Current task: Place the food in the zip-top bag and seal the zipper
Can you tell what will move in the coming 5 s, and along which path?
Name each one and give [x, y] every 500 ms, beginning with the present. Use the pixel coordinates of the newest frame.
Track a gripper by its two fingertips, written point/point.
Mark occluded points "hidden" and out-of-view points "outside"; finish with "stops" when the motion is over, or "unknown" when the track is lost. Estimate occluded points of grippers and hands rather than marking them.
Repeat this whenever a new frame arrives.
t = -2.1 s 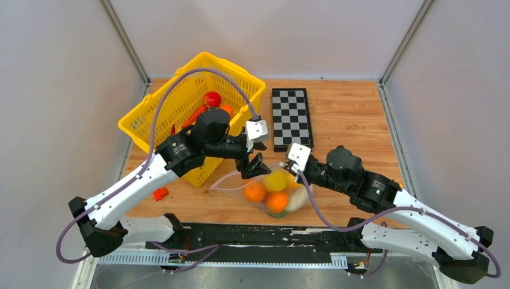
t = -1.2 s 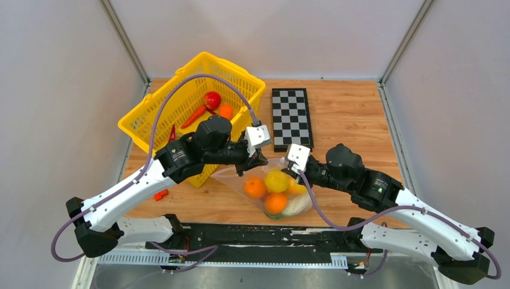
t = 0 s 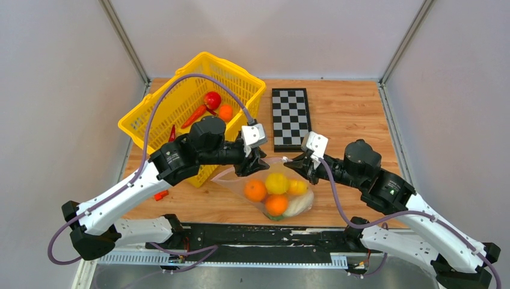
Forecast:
robot's left gripper: [266, 156]/[269, 167] [267, 156]/[272, 175] [270, 165]/[270, 165] [269, 166]/[269, 166] [270, 166]/[270, 166] [269, 159]/[272, 170] [281, 155]/[282, 167] [286, 164]/[285, 165] [281, 164]/[281, 165] [270, 164]/[270, 165] [258, 165]/[258, 166]

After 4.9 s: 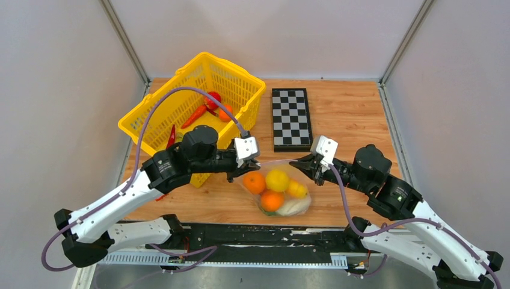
robot's left gripper: [258, 165]/[259, 166] [266, 166]/[266, 167] [267, 168]/[268, 169] [269, 166]/[269, 167] [260, 165]/[260, 166] [255, 164]/[256, 165] [261, 166]/[261, 167] [263, 166]/[263, 167] [263, 166]/[264, 167] [264, 165]/[264, 166] [257, 163]/[257, 164]
robot's right gripper: [290, 161]/[291, 160] [282, 174]/[286, 156] [277, 170]/[279, 157] [280, 166]/[280, 164] [283, 163]/[283, 161] [282, 165]/[283, 161] [278, 170]/[283, 142] [273, 166]/[275, 155] [270, 166]/[271, 160] [272, 164]/[272, 163] [271, 162]/[272, 160]

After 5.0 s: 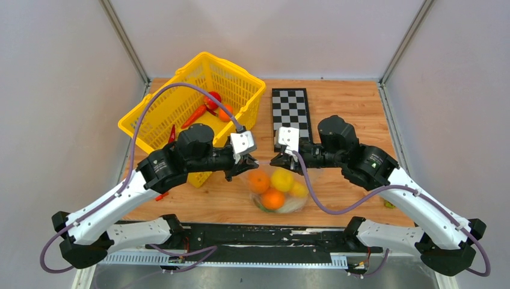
clear zip-top bag of toy food: [278, 184] [279, 184] [280, 184] [280, 183] [280, 183] [281, 183] [282, 185] [286, 178] [293, 162] [294, 161] [280, 184]
robot's left gripper: [257, 163]/[257, 164] [250, 161]/[250, 162] [244, 160]/[244, 161] [240, 159]/[240, 160] [239, 159]/[240, 160] [240, 158]/[240, 159] [241, 152]/[246, 163] [242, 138]/[256, 160] [236, 129]/[255, 147] [236, 130]/[256, 146] [239, 130]/[259, 145]
robot's right gripper: [271, 162]/[272, 160] [273, 161]/[273, 159] [275, 159]/[275, 158] [276, 159]/[276, 157] [276, 159]/[276, 158] [276, 160]/[276, 158] [278, 160]/[278, 159] [279, 161]/[280, 160] [303, 122]/[304, 121] [281, 163]/[282, 162] [270, 190]/[272, 180]

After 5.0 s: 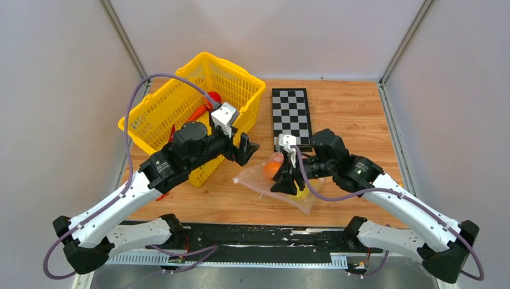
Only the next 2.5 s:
clear zip-top bag of toy food: [280, 183] [273, 207] stops
robot's left gripper: [239, 130]/[258, 145] [247, 138]/[265, 153] [256, 157]/[270, 172] [255, 178]/[263, 194] [240, 144]/[259, 158] [217, 117]/[242, 122]
robot's right gripper: [271, 189]/[272, 179] [282, 170]/[295, 156] [287, 174]/[303, 168] [287, 174]/[297, 169] [299, 154]/[324, 151] [323, 136]/[350, 138]

